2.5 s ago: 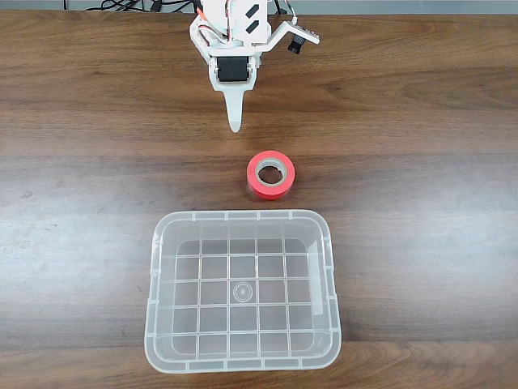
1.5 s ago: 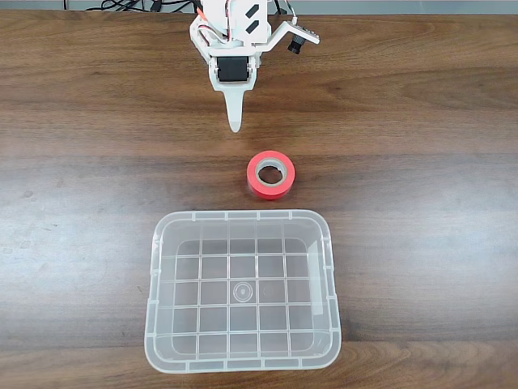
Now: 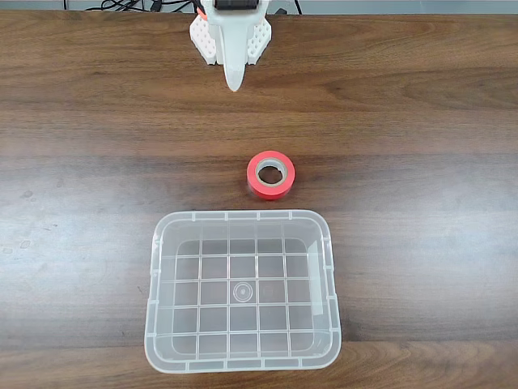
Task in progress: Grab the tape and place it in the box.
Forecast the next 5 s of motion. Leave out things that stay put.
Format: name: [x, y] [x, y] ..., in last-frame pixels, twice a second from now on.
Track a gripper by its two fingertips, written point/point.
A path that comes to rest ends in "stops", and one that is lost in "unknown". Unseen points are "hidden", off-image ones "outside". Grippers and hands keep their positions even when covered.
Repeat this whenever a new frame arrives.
red tape roll: [270, 174] [270, 174] [270, 174] [268, 174] [265, 173] [257, 166] [259, 156] [263, 130] [255, 165] [247, 247] [247, 285]
gripper: [234, 96]/[234, 96] [272, 141]/[272, 141] [268, 150]/[268, 150] [254, 156]/[258, 168] [251, 153]/[256, 167] [251, 154]/[252, 158] [253, 149]/[255, 153] [256, 121]/[258, 125] [242, 147]/[243, 151] [242, 245]/[244, 250] [243, 263]/[245, 272]

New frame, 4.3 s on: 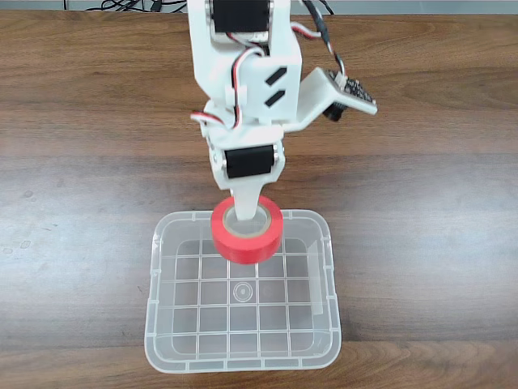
red tape roll: [247, 229] [247, 274] [246, 290] [244, 299] stops
gripper: [241, 210]/[243, 215] [243, 262]/[244, 267] [243, 265]/[247, 283] [242, 258]/[246, 277] [240, 178]/[240, 178] [232, 71]/[232, 71] [236, 126]/[236, 126] stops

